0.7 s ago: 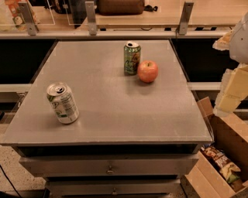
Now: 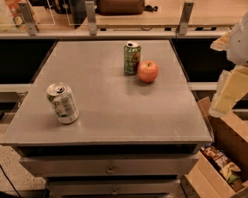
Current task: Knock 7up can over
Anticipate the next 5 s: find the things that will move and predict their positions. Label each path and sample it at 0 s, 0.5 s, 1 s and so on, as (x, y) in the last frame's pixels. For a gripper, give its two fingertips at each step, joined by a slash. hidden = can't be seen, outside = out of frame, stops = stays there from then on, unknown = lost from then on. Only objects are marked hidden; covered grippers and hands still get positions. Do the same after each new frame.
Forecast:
robot gripper: (214, 114)/(211, 46) (178, 111)/(179, 46) (142, 107)/(148, 46) (136, 106)/(145, 44) (116, 103)/(126, 44) (89, 100)/(99, 44) (80, 104)/(87, 52) (85, 112)/(89, 63) (80, 116)/(81, 65) (70, 118)/(69, 62) (63, 118)/(63, 64)

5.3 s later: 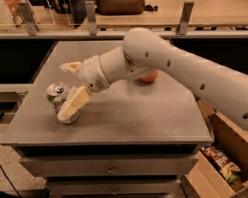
silver and green 7up can: (63, 103) (63, 102) (62, 101) (66, 96) (69, 91) (76, 86) (89, 80) (97, 84) (101, 92) (114, 92) (119, 91)
robot gripper: (61, 117)/(61, 67) (63, 116)/(61, 72) (62, 109)/(59, 80) (66, 105)/(65, 77) (69, 101)/(70, 73) (75, 96)/(78, 69) (86, 89)/(89, 63) (94, 93)/(96, 68) (98, 103)/(99, 78) (111, 102)/(111, 78) (117, 101)/(116, 79)

